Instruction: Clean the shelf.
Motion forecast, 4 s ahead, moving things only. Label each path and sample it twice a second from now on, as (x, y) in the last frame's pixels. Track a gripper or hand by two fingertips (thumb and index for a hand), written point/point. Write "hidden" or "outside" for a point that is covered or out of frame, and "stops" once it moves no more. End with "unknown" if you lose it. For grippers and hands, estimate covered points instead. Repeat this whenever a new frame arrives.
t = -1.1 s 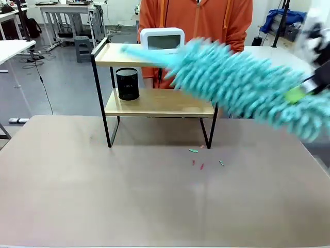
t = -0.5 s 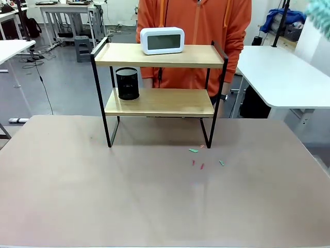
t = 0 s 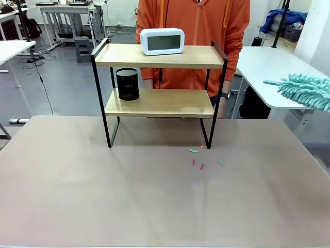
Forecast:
turquoise fluffy duster: (308, 91) (312, 77) (312, 76) (309, 76) (299, 71) (272, 29) (222, 20) (209, 19) (212, 18)
human hand on the right: (217, 114)/(218, 122) (279, 90)/(268, 98) (297, 63)/(286, 73) (292, 64)/(281, 73) (275, 65)/(267, 75) (250, 56)/(242, 62) outside outside outside
robot's left gripper: outside outside outside outside outside outside (10, 73)/(37, 105) (6, 68)/(34, 100) (6, 68)/(34, 100)
robot's right gripper: outside outside outside outside outside (317, 108)/outside (268, 105)/(279, 66) (282, 103)/(296, 64) (282, 103)/(295, 65)

